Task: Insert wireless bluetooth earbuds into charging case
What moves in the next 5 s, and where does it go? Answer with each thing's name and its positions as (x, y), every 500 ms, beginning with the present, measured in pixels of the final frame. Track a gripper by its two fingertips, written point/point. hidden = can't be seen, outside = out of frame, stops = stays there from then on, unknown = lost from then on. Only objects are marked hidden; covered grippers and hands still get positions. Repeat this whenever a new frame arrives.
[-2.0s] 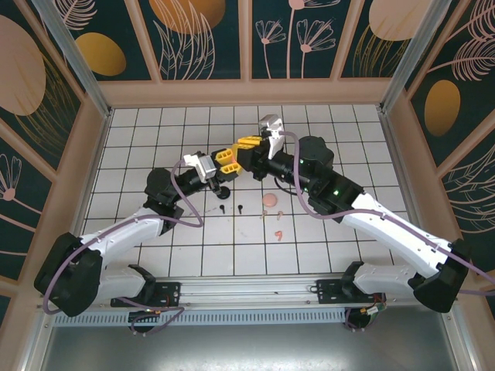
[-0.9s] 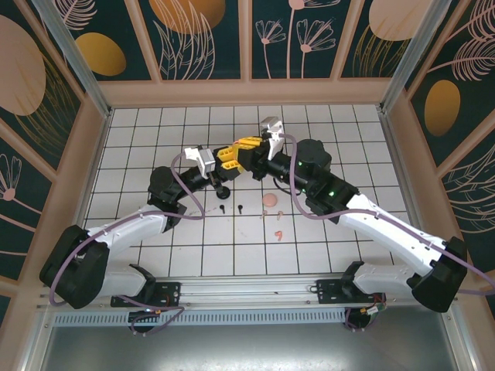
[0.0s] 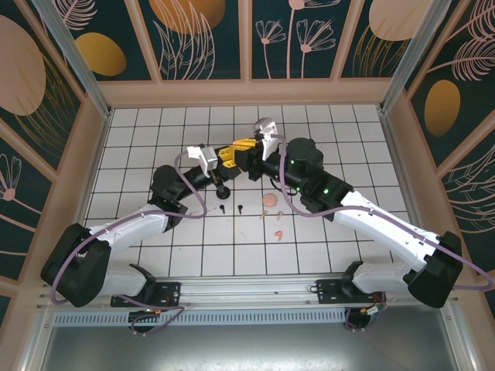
coral pink oblong charging case: (242, 148) (243, 146) (243, 144) (241, 141) (239, 139) (238, 136) stops
robot's left gripper: (243, 151)/(246, 156) (242, 149)/(245, 153) (241, 147)/(244, 151) (240, 144)/(243, 149) (239, 143)/(242, 148) (234, 138)/(238, 142) stops
robot's right gripper: (232, 147)/(235, 143) (231, 148)/(240, 141) (229, 148)/(245, 138) (226, 144)/(247, 132) (235, 132)/(256, 124) (234, 125)/(256, 126) (225, 135)/(249, 135) (220, 137)/(245, 136) (221, 137)/(245, 136) (225, 139)/(249, 138) (230, 140)/(254, 139)

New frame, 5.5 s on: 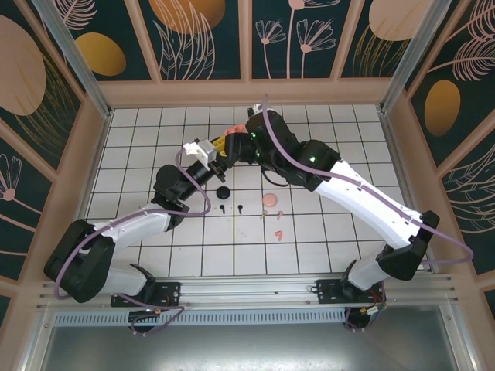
coral pink oblong charging case: (237, 134) (236, 135) (235, 136) (234, 137) (234, 137) (235, 140) (236, 140) (236, 141) stops
robot's right gripper: (229, 140)/(250, 139) (231, 137)/(251, 134) (234, 137)/(254, 135) (234, 139)/(254, 136) (233, 135)/(254, 132) (237, 138)/(256, 135) (235, 152)/(252, 149) (234, 144)/(251, 142) (238, 141)/(254, 139) (235, 140)/(252, 139) (242, 137)/(258, 135)

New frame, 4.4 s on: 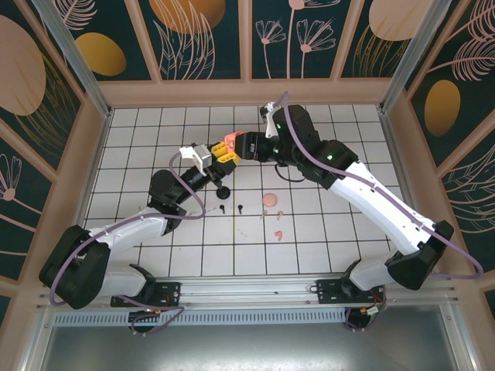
coral pink oblong charging case: (236, 141) (236, 141) (228, 154) (220, 166) stops
coral pink earbud: (231, 145) (232, 145) (224, 158) (216, 171) stops
robot's left gripper: (235, 145)/(238, 149) (235, 146)/(238, 150) (230, 153)/(233, 157) (218, 170)/(222, 174) stops
robot's right gripper: (235, 142)/(251, 140) (238, 139)/(255, 137) (270, 164)/(287, 164) (278, 217)/(294, 220) (270, 227)/(285, 228) (270, 228)/(282, 228) (270, 229)/(281, 229) (273, 230)/(283, 230) (273, 230)/(282, 230) (274, 231)/(280, 231) (271, 221)/(277, 221)

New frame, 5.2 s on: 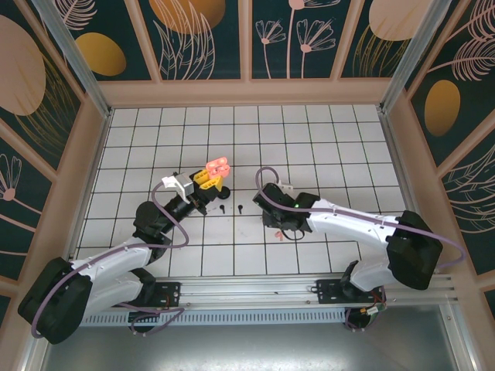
coral pink oblong charging case: (218, 168) (218, 167) (218, 167) (218, 167) (219, 166) (223, 164) (232, 156) (236, 152) stops
coral pink earbud: (214, 172) (214, 172) (214, 172) (214, 172) (215, 171) (219, 168) (228, 160) (232, 156) stops
coral pink earbud: (278, 235) hidden hidden hidden hidden hidden hidden hidden (241, 141) stops
robot's left gripper: (217, 171)/(220, 175) (217, 171)/(220, 175) (217, 171)/(220, 175) (217, 171)/(220, 175) (218, 172)/(221, 176) (221, 167)/(224, 171) (232, 158)/(235, 163) (234, 154)/(237, 159) stops
robot's right gripper: (267, 215)/(276, 215) (271, 232)/(282, 231) (271, 234)/(281, 232) (272, 234)/(279, 232) (273, 228)/(279, 227) (259, 173)/(266, 171) (250, 131)/(257, 127) (246, 138)/(252, 134) (242, 139)/(248, 134) stops

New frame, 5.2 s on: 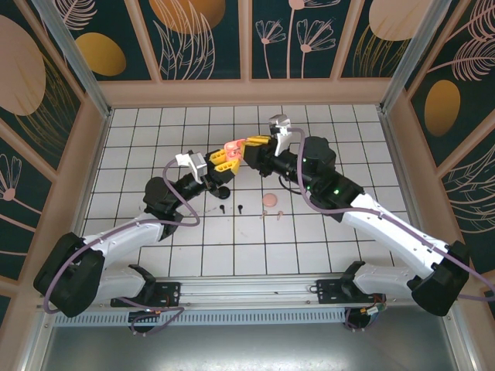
coral pink oblong charging case: (236, 149) (236, 149) (237, 149) (238, 149) (239, 150) (239, 151) (243, 157) (247, 160) (251, 159) (255, 159) (256, 164)
coral pink earbud: (241, 144) (242, 147) hidden hidden (245, 151) (245, 151) (248, 158) hidden hidden hidden hidden
robot's left gripper: (235, 153)/(238, 158) (235, 153)/(238, 158) (235, 153)/(238, 157) (237, 155)/(240, 160) (237, 153)/(240, 158) (237, 153)/(240, 157) (240, 160)/(243, 165) (243, 164)/(245, 169) (245, 164)/(248, 168) (254, 160)/(257, 162) (259, 166)/(263, 166)
robot's right gripper: (241, 143)/(247, 139) (238, 148)/(245, 143) (236, 147)/(245, 142) (238, 151)/(252, 143) (235, 163)/(254, 149) (253, 150)/(271, 138) (246, 119)/(246, 119) (241, 143)/(241, 143) (261, 157)/(261, 157) (285, 175)/(297, 177) (286, 176)/(303, 180)

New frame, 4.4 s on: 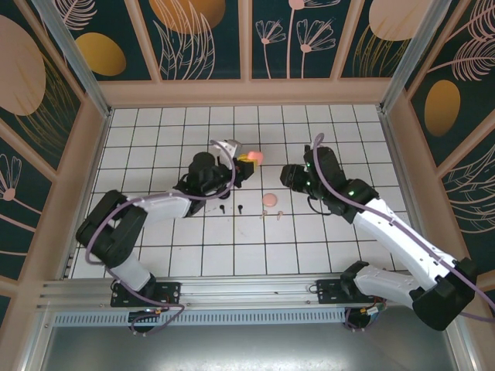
coral pink oblong charging case: (254, 158) (256, 163) (257, 168) (258, 171) (258, 171) (258, 171) (258, 171) (258, 171) hidden hidden (258, 171)
robot's left gripper: (252, 158)/(256, 160) (259, 166)/(262, 166) (249, 168)/(260, 167) (242, 146)/(255, 146) (220, 138)/(242, 140) (200, 139)/(224, 138) (199, 140)/(223, 138) (199, 140)/(223, 138) (194, 136)/(218, 134) stops
robot's right gripper: (283, 170)/(295, 172) (286, 175)/(303, 179) (286, 177)/(305, 181) (280, 187)/(301, 190) (267, 190)/(286, 190) (258, 190)/(277, 190) (256, 194)/(273, 194) (253, 193)/(271, 191) (254, 200)/(271, 192) (255, 204)/(270, 196) (259, 200)/(270, 195)

